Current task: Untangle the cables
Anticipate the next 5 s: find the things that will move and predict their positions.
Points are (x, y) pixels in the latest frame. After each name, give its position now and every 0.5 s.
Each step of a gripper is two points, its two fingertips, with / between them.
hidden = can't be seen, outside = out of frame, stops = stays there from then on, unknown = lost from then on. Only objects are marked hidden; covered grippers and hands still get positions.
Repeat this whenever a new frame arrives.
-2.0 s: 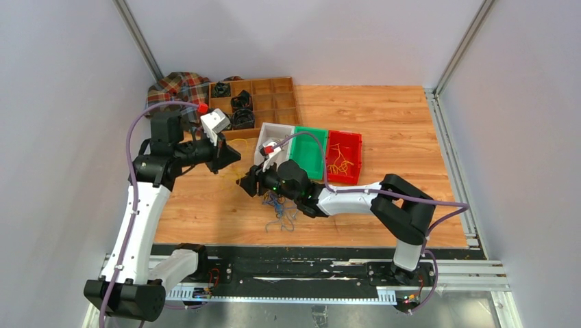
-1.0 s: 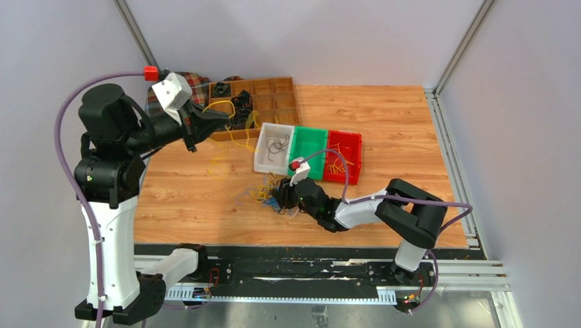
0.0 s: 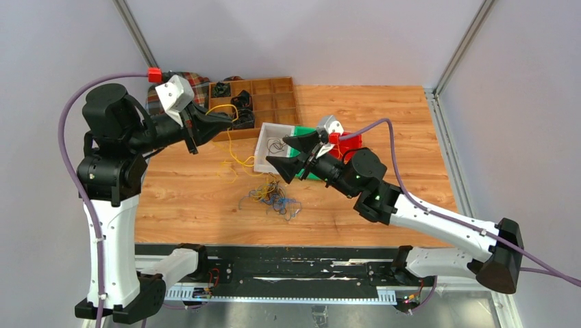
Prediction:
yellow cable: (232, 147) (229, 154) (231, 150) (287, 123) (308, 136) (328, 151) (341, 160) stops
robot's left gripper: (233, 121)/(233, 121) (236, 128)/(236, 128) (237, 130)/(237, 130) (244, 123)/(258, 149) (236, 127)/(254, 150) (233, 130)/(252, 153) stops
robot's right gripper: (267, 157)/(281, 139) (232, 174)/(240, 149) (224, 158)/(225, 156) (280, 134)/(280, 134) (342, 117)/(342, 116) (348, 126)/(349, 126) (338, 121)/(339, 121) (342, 136)/(343, 136) (345, 148)/(353, 148) (339, 121)/(357, 121) (347, 122)/(358, 121)

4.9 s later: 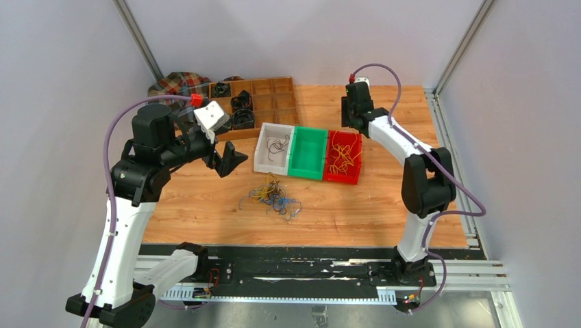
robot's left gripper: (229, 130)/(248, 155) (229, 130)/(248, 155) (229, 130)/(248, 155) (229, 130)/(248, 155) (227, 129)/(247, 155) (227, 129)/(247, 155) (227, 129)/(246, 155) (226, 128)/(246, 154) (225, 128)/(245, 154) (235, 164)/(249, 186) (254, 184)/(259, 195)
robot's right gripper: (347, 121)/(359, 120) (347, 128)/(348, 128) (346, 140)/(346, 140) (341, 147)/(342, 147) (337, 135)/(355, 134) (354, 148)/(367, 151) (351, 149)/(360, 151) (349, 155)/(351, 155) (345, 155)/(345, 155) (313, 150)/(323, 147) (311, 162)/(319, 160)

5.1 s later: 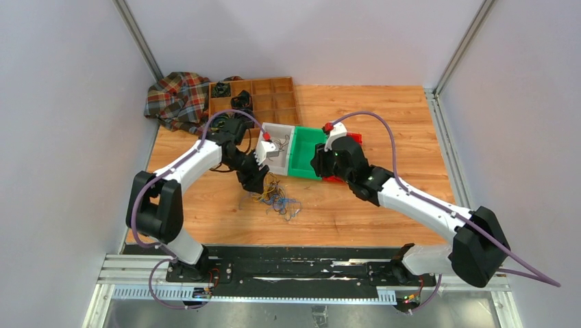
blue cable: (283, 204) (283, 204) (271, 188) (263, 186) (259, 178) (251, 152) (242, 126) (182, 58) (223, 70) (285, 101) (306, 114)
blue cable: (279, 202) (279, 202) (273, 191) (266, 191) (269, 192) (273, 193) stops
yellow cable: (267, 190) (267, 190) (259, 189) (251, 190) (254, 191) (260, 199) (266, 206) stops
robot's left gripper: (259, 182)/(263, 192) (266, 187)/(266, 187) (258, 168)/(258, 169) (252, 165)/(252, 165) (246, 155)/(246, 155) (233, 120)/(233, 121) (207, 68)/(207, 69) (132, 7)/(133, 7) (185, 28)/(186, 28) (276, 83)/(276, 83) (298, 93)/(298, 93)
robot's right gripper: (312, 162)/(318, 160) (313, 163)/(317, 162) (291, 170)/(301, 161) (257, 173)/(266, 159) (261, 170)/(264, 166) (276, 185)/(282, 181) (277, 183)/(281, 180) (282, 182)/(286, 179) (292, 166)/(298, 162) (327, 141)/(336, 139) (342, 141)/(351, 141)

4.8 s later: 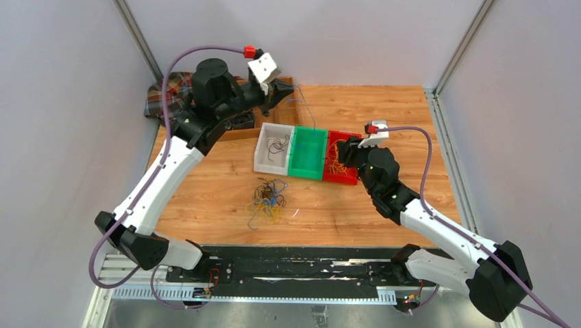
blue cable: (304, 111) (308, 124) (307, 142) (308, 153) (308, 156) (308, 157) (308, 157) (308, 157) (308, 157) (308, 157) hidden
blue cable: (276, 192) (276, 192) (276, 192) (276, 192) (276, 192) (276, 192) (276, 192) (276, 192) (278, 189) (280, 181) (277, 173)
robot's left gripper: (293, 88)/(294, 88) (304, 104)/(304, 105) (303, 126)/(303, 126) (306, 136)/(306, 136) (313, 142)/(313, 142) (303, 132)/(310, 150) (267, 143)/(275, 163) (276, 177)/(279, 189) (283, 180)/(284, 181) (276, 150)/(276, 151) (272, 144)/(272, 144)
robot's right gripper: (339, 141)/(348, 140) (345, 146)/(354, 146) (350, 146)/(359, 146) (351, 147)/(360, 147) (358, 147)/(367, 147) (358, 147)/(366, 147) (347, 149)/(355, 149) (344, 152)/(351, 151) (343, 153)/(348, 152) (304, 160)/(317, 152) (276, 162)/(288, 151)

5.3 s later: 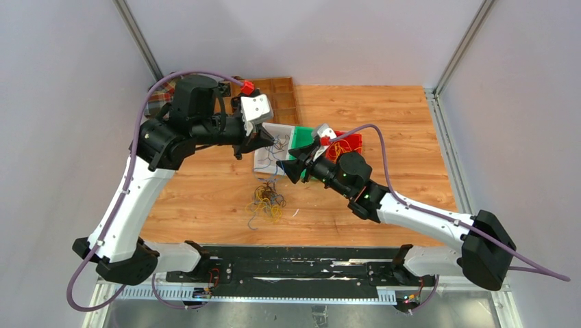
blue cable: (275, 169) (292, 159) (307, 152) (308, 156) (308, 158) stops
robot's left gripper: (274, 142)/(274, 142) (296, 133)/(296, 133) (313, 125)/(313, 125) (310, 124)/(310, 124) (309, 136)/(309, 137) (306, 134)/(309, 152) (278, 126)/(287, 152) (247, 190)/(253, 207) (247, 198)/(253, 208) (243, 199)/(248, 206) (242, 200)/(247, 206)
robot's right gripper: (277, 161)/(287, 151) (301, 145)/(314, 139) (350, 138)/(365, 138) (357, 142)/(371, 143) (361, 143)/(376, 144) (362, 144)/(377, 146) (353, 145)/(366, 145) (343, 149)/(353, 148) (338, 150)/(348, 149) stops

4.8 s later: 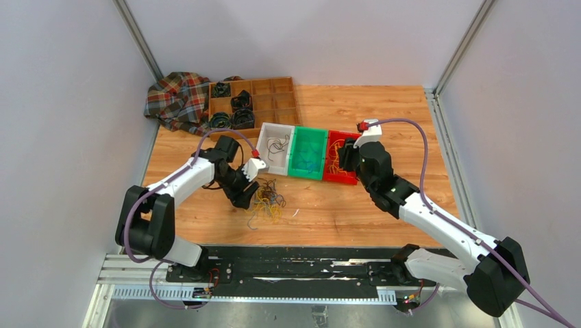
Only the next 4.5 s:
yellow cable: (267, 207) (264, 196) (260, 181) (271, 191) (266, 188) (266, 175) (258, 130) (234, 103) (239, 109) (238, 111)
tangled bundle of dark and blue cables: (268, 198) (266, 193) (265, 188) (282, 201) (275, 203) (282, 205) (274, 206) (267, 204) stops
robot's left gripper: (242, 197)/(249, 207) (246, 200)/(246, 200) (254, 158)/(254, 158) (259, 159)/(259, 159) (261, 159)/(261, 159) (258, 129)/(258, 129) (240, 94)/(240, 94) (207, 49)/(207, 49) (216, 63)/(216, 64) (218, 64)/(218, 65)
robot's right gripper: (339, 149)/(347, 148) (340, 148)/(347, 148) (293, 157)/(307, 148) (265, 167)/(276, 155) (263, 164)/(273, 154) (267, 179)/(275, 172) (274, 194)/(281, 189) (275, 198)/(282, 193) (254, 166)/(268, 151) (242, 186)/(251, 171)

